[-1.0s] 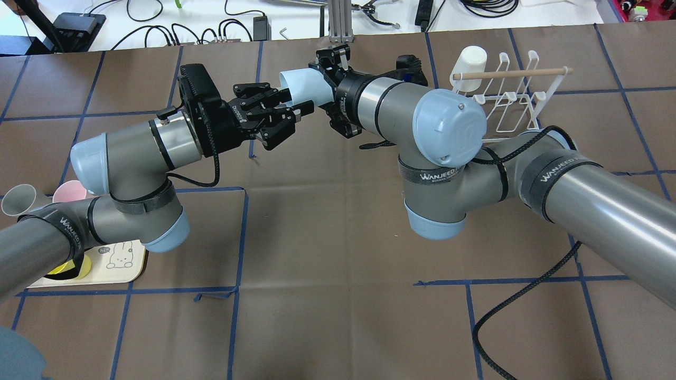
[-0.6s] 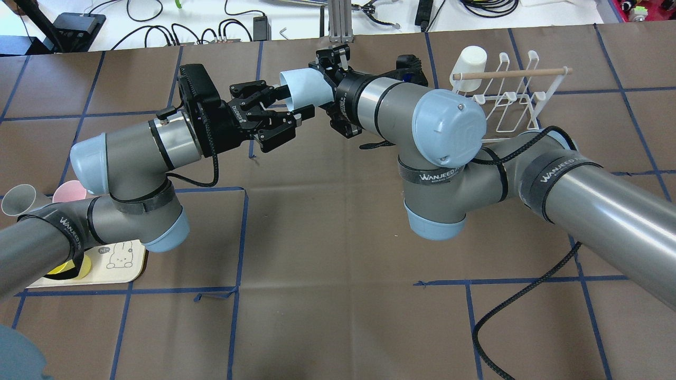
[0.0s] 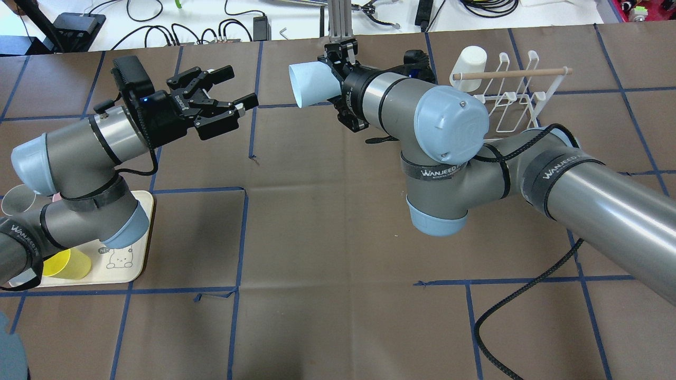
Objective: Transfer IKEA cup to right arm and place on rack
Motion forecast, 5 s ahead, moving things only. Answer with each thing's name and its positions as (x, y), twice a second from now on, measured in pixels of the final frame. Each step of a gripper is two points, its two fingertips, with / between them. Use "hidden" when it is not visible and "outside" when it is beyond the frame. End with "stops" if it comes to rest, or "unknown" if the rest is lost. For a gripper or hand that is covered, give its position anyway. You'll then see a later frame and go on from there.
light blue cup: (315, 83) (333, 76) (398, 51) (466, 29) (498, 23) (529, 17) (536, 27) (538, 38) (533, 53) (528, 67) (527, 68)
robot's left gripper: (237, 71)/(260, 97) (199, 55)/(228, 69) (191, 41)/(227, 46) (183, 53)/(226, 58) (163, 102)/(211, 105) (159, 114)/(208, 117) stops
robot's right gripper: (324, 60)/(330, 94) (362, 41)/(371, 73) (421, 16)/(439, 40) outside/(494, 13) outside outside (524, 10)/(553, 9) (529, 21)/(558, 21) (525, 34)/(556, 33) (523, 33)/(564, 32) (525, 15)/(569, 12)

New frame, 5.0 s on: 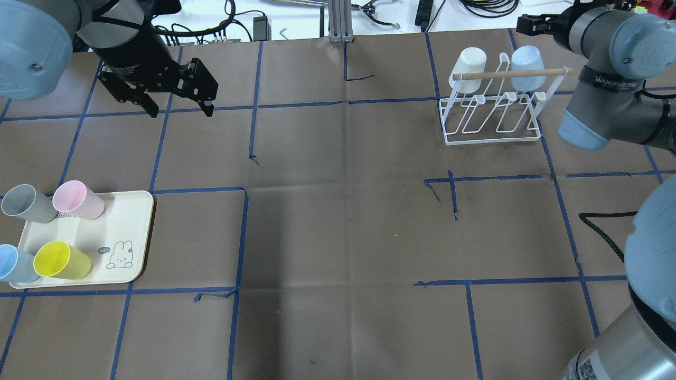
robot's right gripper: (526, 16)/(569, 13) (507, 22)/(551, 19) (473, 58)/(518, 56) (459, 105)/(508, 107) (468, 127)/(521, 128) (457, 123)/(514, 121) stops

